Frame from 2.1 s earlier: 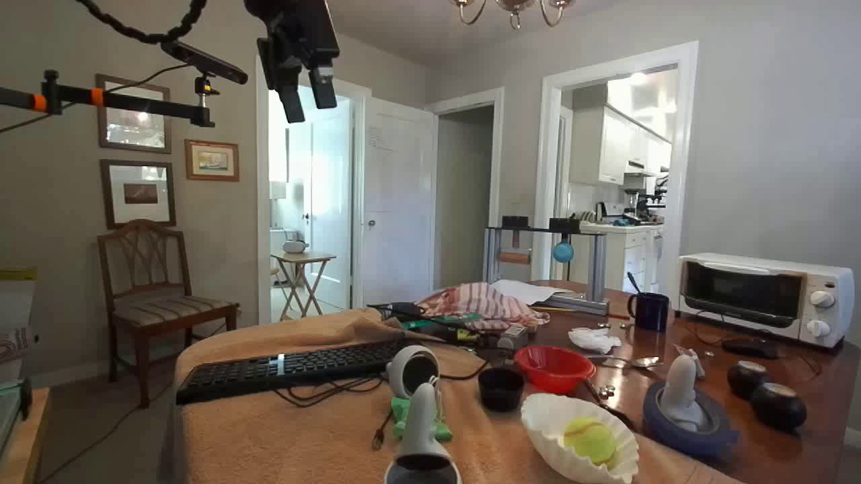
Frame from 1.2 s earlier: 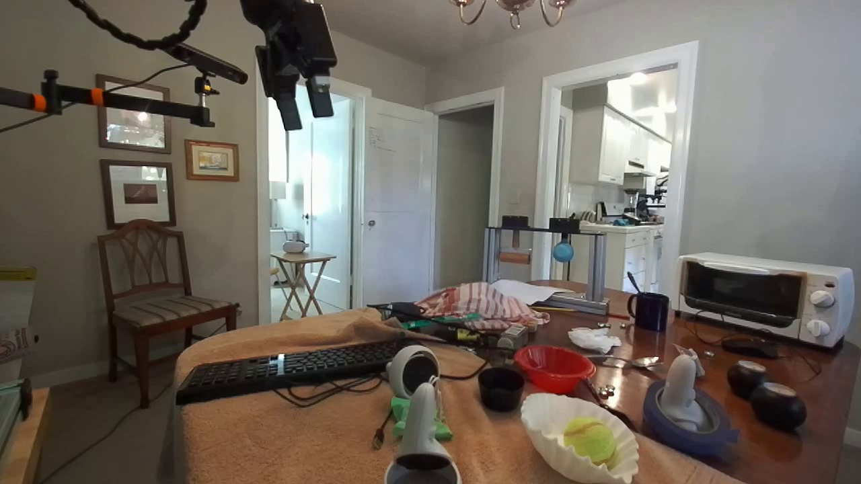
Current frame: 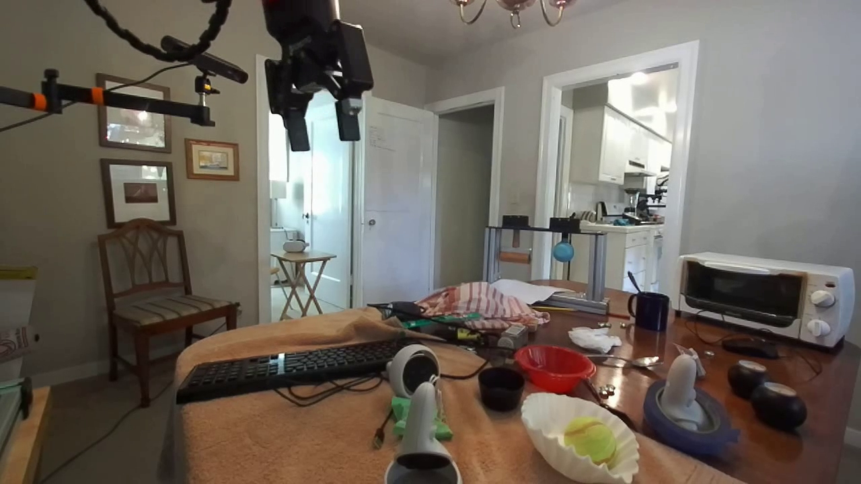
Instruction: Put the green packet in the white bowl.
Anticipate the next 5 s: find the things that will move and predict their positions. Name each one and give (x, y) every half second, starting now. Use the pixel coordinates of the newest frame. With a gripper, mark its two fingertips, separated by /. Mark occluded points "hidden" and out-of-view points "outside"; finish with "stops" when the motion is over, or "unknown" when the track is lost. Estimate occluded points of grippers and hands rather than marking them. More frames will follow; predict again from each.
gripper: (350, 142)/(303, 153) (361, 234)/(300, 231) (379, 286)/(318, 286) (382, 303)/(316, 305) (390, 364)/(308, 375) (411, 364)/(326, 382) (412, 364)/(327, 382) (442, 338)/(368, 360) (437, 371)/(373, 386) (440, 401)/(380, 414) (441, 419)/(401, 429)

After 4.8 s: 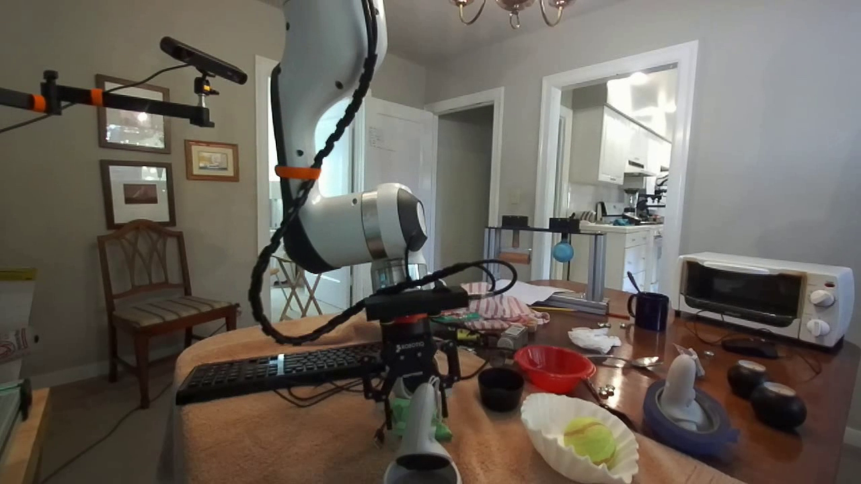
green packet: (421, 419) (429, 417) (429, 404) (459, 341) (495, 324) (533, 320) (570, 316) (565, 371) (572, 392) (579, 409) (566, 411)
gripper: (443, 414)/(392, 426) (437, 422)/(410, 429) (433, 413)/(433, 413) (458, 344)/(458, 344) (513, 308)/(513, 308) (513, 307)/(512, 308) (566, 323)/(566, 323) (555, 375)/(554, 375) (549, 402)/(549, 402) (565, 410)/(565, 410) (554, 410)/(550, 411)

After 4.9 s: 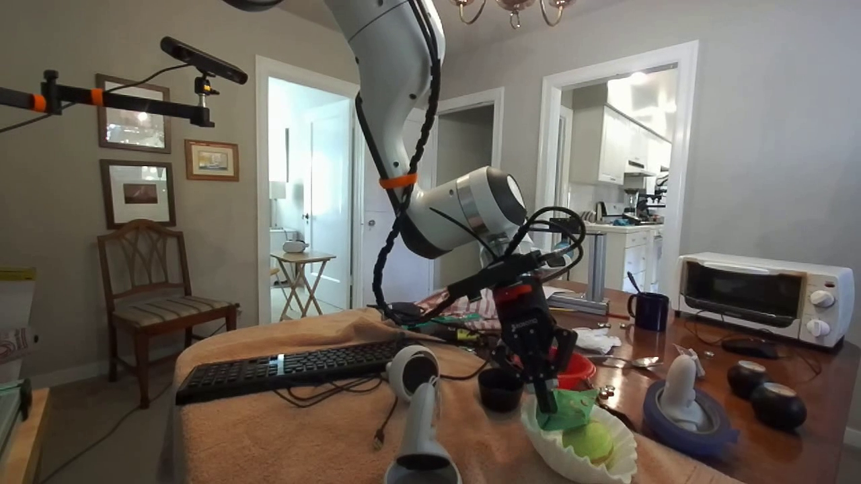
gripper: (553, 410)/(552, 410) (583, 392)/(547, 400) (612, 317)/(557, 334) (620, 306)/(564, 324) (620, 285)/(569, 304) (580, 261)/(541, 281) (572, 261)/(536, 280) (537, 278)/(499, 284) (525, 314)/(487, 312) (531, 331)/(493, 330) (526, 337)/(490, 336)

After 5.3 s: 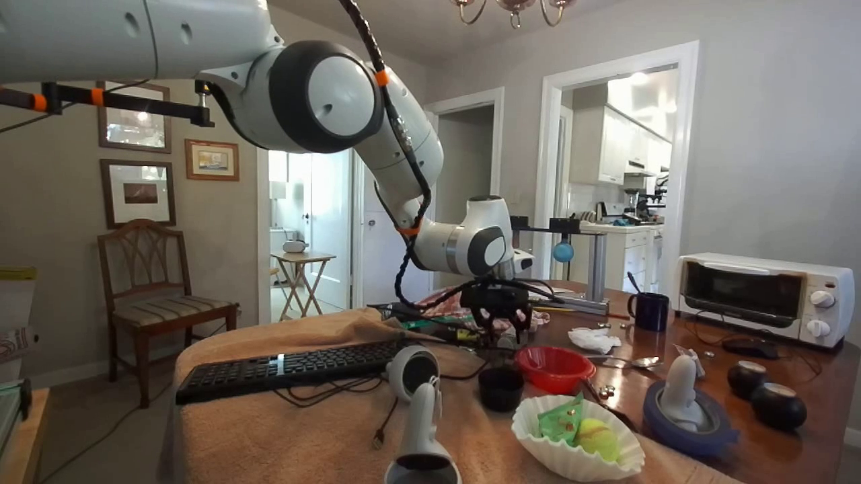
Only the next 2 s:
small grey box: (513, 339) (511, 341) (515, 335) (525, 325) (533, 329)
gripper: (518, 340)/(494, 339) (516, 341)/(500, 341) (522, 330)/(505, 332) (527, 299)/(510, 304) (525, 293)/(510, 299)

